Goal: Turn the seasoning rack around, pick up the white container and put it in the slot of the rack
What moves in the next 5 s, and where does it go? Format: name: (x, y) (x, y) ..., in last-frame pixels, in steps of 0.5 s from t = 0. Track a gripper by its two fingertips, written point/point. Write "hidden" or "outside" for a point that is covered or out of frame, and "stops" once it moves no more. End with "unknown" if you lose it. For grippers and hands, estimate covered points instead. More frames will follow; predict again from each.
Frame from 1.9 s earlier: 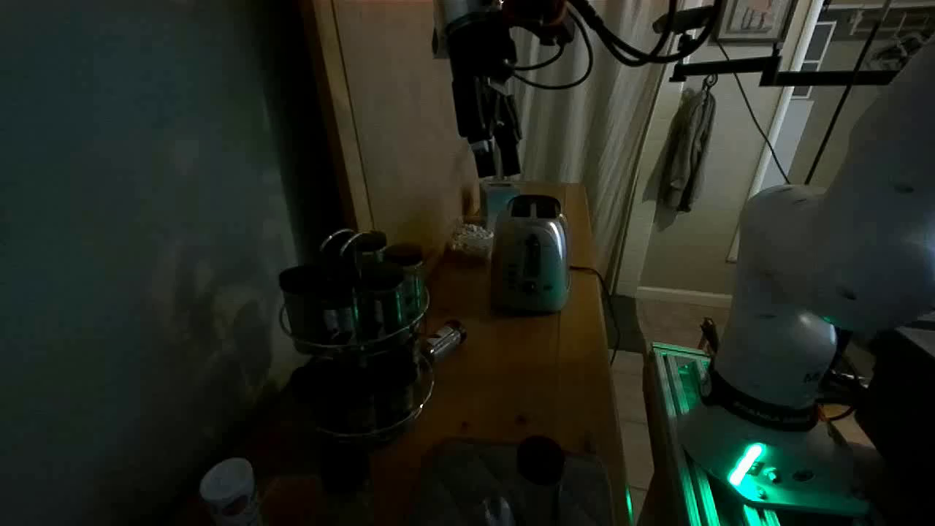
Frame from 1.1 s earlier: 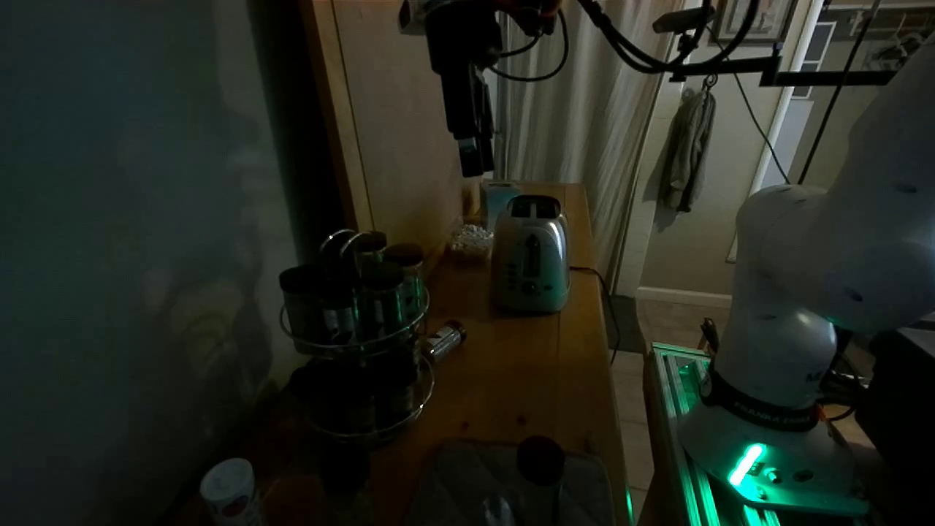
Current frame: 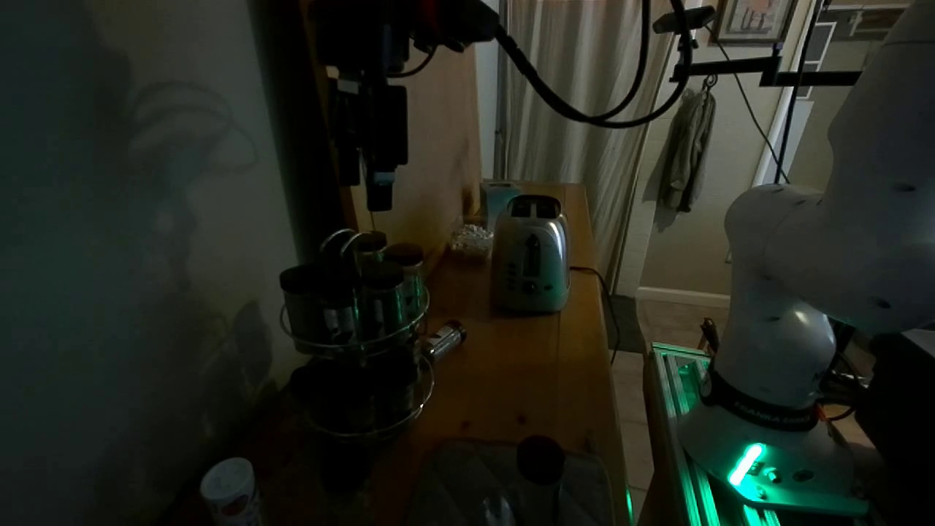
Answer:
gripper: (351, 184)/(378, 208) (338, 189)/(381, 211) (326, 216)/(388, 232) (308, 220)/(374, 236) (314, 235)/(364, 246) (323, 245)/(356, 252) (330, 248)/(350, 252) (336, 247)/(354, 252) (340, 247)/(357, 251) stops

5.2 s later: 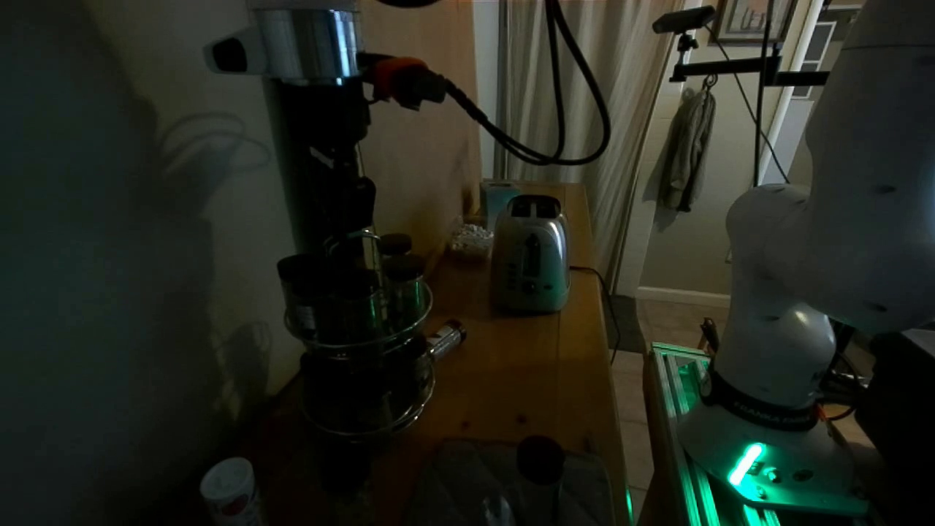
gripper: (345, 245)/(354, 254) (345, 244)/(352, 254) (349, 244)/(352, 255) (356, 241)/(352, 253) (355, 241)/(350, 254) (363, 240)/(353, 253) (371, 255)/(368, 259) (368, 264)/(367, 265) (368, 249)/(341, 265) (371, 228)/(310, 258) (368, 205)/(298, 231)

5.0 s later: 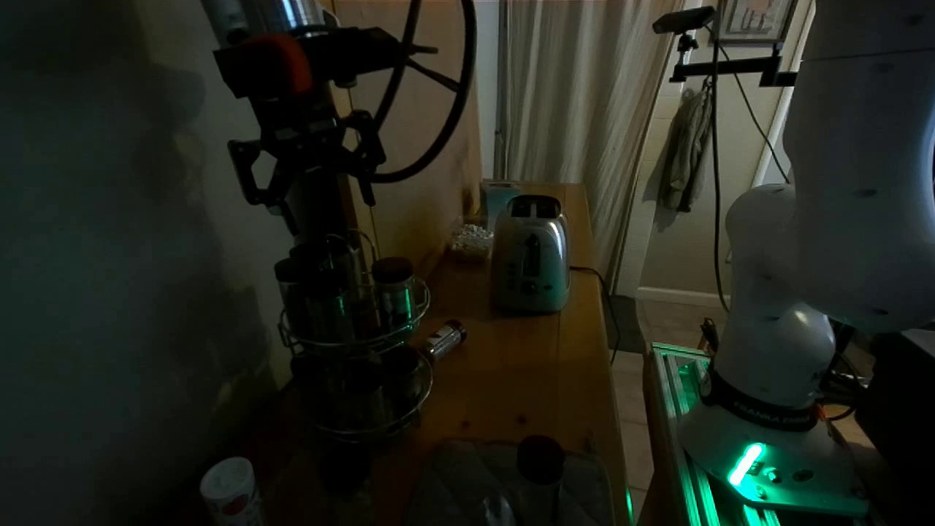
gripper: (368, 205)/(298, 231) (355, 173)/(268, 195) (321, 230)/(196, 268) (337, 260)/(219, 306) (332, 369)/(210, 434) (264, 427)/(129, 486) (252, 447)/(129, 510) (258, 449)/(144, 515) (264, 445)/(160, 509) (269, 450)/(167, 514) (259, 469)/(208, 503)

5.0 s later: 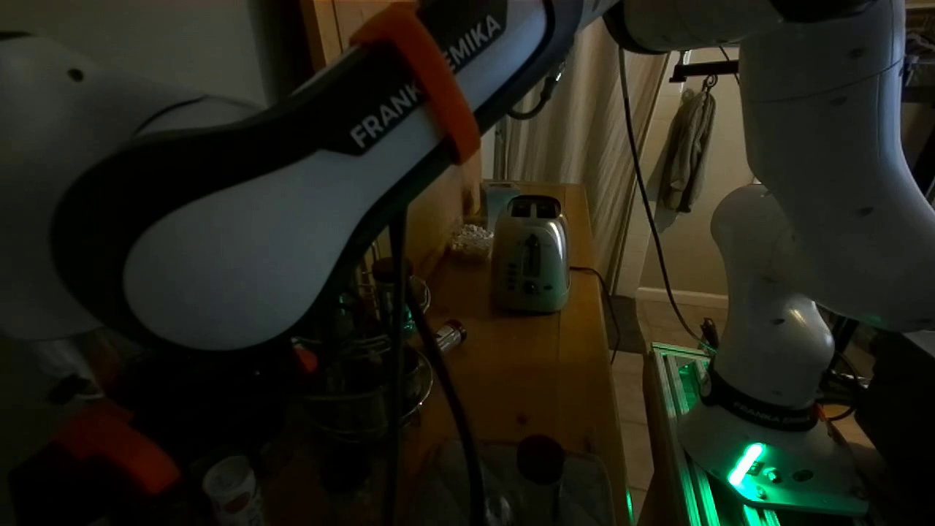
white seasoning container: (237, 500) (215, 482) (142, 340) (206, 174) (302, 151) (372, 155) (382, 190) (393, 226) (401, 251) (403, 260) (400, 267)
gripper: (259, 469)/(208, 503) (243, 454)/(193, 485) (175, 309)/(105, 326) (233, 138)/(168, 138) (356, 89)/(309, 96) (395, 130)/(358, 142) (407, 192)/(371, 204) (412, 220)/(378, 229) (415, 225)/(380, 232) (419, 236)/(385, 243) (417, 238)/(383, 244)

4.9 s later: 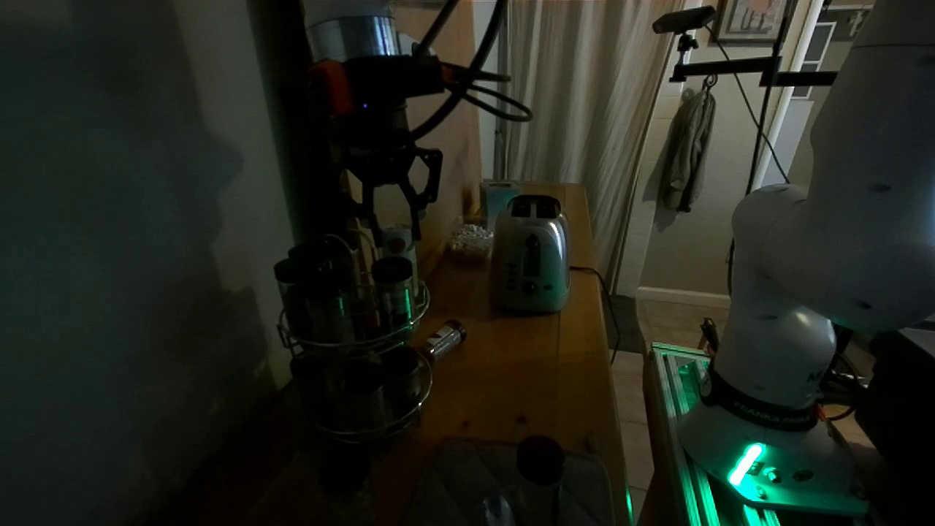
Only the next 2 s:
gripper: (416, 238)/(382, 243) (421, 240)/(381, 247) (435, 230)/(367, 241) (440, 220)/(372, 230) (440, 175)/(365, 179)

